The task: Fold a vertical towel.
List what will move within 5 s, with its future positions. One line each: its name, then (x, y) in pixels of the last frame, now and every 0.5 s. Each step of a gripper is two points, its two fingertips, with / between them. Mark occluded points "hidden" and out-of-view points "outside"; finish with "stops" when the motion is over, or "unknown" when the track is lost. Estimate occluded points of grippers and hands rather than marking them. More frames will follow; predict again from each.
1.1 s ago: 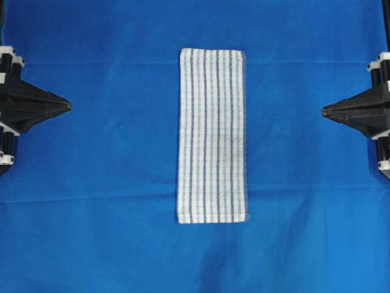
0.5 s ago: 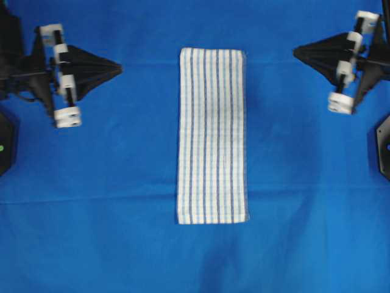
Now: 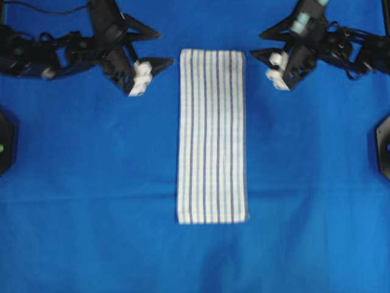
blue and white striped towel: (213, 136) (213, 136) (214, 135) (214, 123) (215, 122) (216, 131) (216, 140) (216, 148) (217, 152) stops
robot's left gripper: (160, 32)/(175, 63) (174, 39)/(190, 66) (186, 51)/(188, 56) (186, 43)/(188, 47) (185, 24)/(188, 29) (186, 35)/(189, 41) (185, 93)/(186, 100) (184, 150)/(183, 156) (185, 166)/(184, 172) (185, 175)/(184, 182) (184, 176)/(183, 182)
robot's right gripper: (249, 58)/(265, 29) (238, 67)/(252, 42) (241, 59)/(247, 48) (237, 48)/(243, 37) (236, 36)/(243, 25) (244, 39)/(250, 27) (251, 99)/(255, 85) (255, 146)/(256, 132) (257, 163)/(258, 150) (256, 173)/(257, 159) (255, 175)/(256, 159)

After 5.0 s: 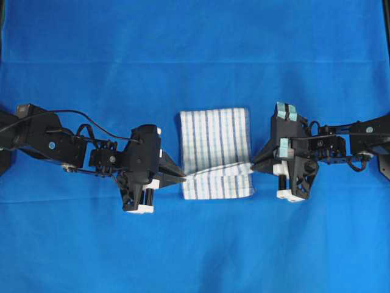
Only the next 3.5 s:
robot's left gripper: (184, 176)/(183, 182) (184, 163)/(180, 201) (168, 143)/(162, 186) (98, 100)/(90, 151) (52, 95)/(46, 140) (53, 101)/(47, 144) stops
robot's right gripper: (255, 175)/(256, 158) (255, 184)/(256, 148) (268, 172)/(264, 130) (323, 128)/(321, 80) (338, 118)/(342, 76) (333, 120)/(337, 79) stops

